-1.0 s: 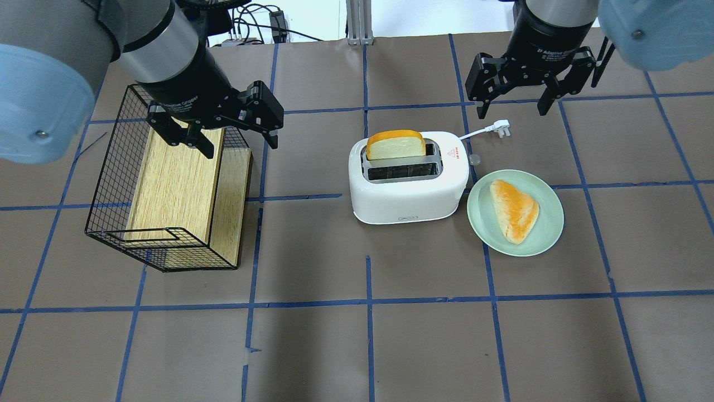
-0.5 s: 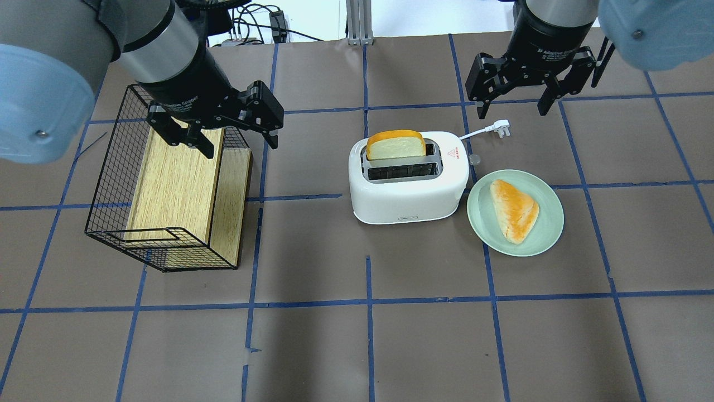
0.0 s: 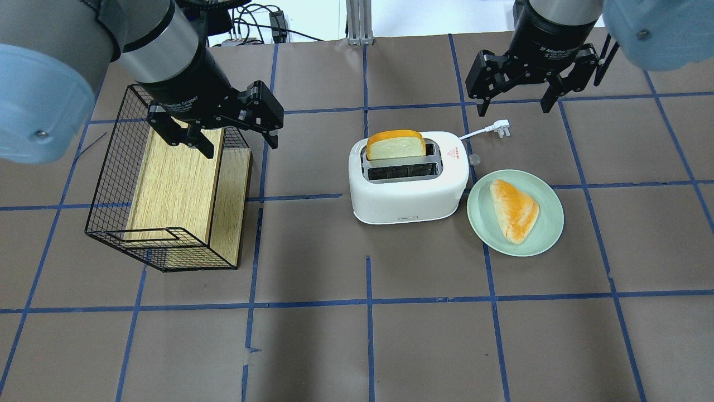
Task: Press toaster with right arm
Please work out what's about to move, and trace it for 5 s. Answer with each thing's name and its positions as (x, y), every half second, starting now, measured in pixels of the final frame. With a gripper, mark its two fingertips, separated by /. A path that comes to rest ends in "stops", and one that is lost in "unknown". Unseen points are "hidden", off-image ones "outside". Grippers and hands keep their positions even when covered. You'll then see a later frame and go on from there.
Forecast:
right gripper: (481, 115)/(546, 111) (472, 115)/(533, 113) (475, 124)/(521, 117) (489, 136)/(503, 133) (498, 139)/(504, 140) (495, 162)/(503, 164) (494, 169)/(502, 169) (491, 169)/(499, 169) (489, 171)/(497, 171) stops

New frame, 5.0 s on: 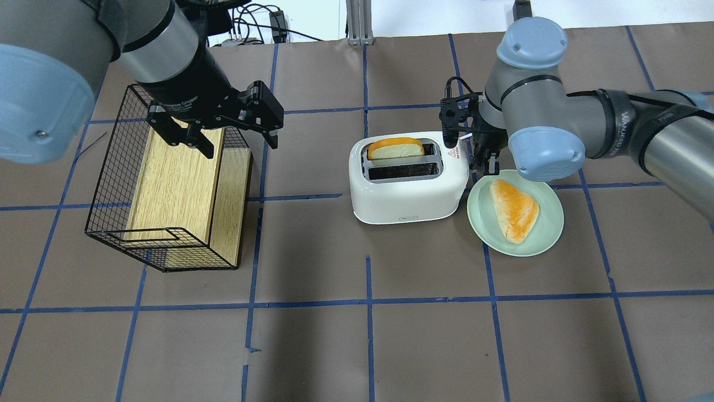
right gripper: (486, 174)/(495, 174) (485, 177)/(494, 177) (484, 179)/(493, 179) (484, 178)/(493, 178) (487, 157)/(496, 157) (489, 135)/(499, 136) (493, 120)/(502, 121) (498, 123)/(506, 123) (502, 126)/(511, 125) (489, 122)/(529, 120) (479, 120)/(543, 118)

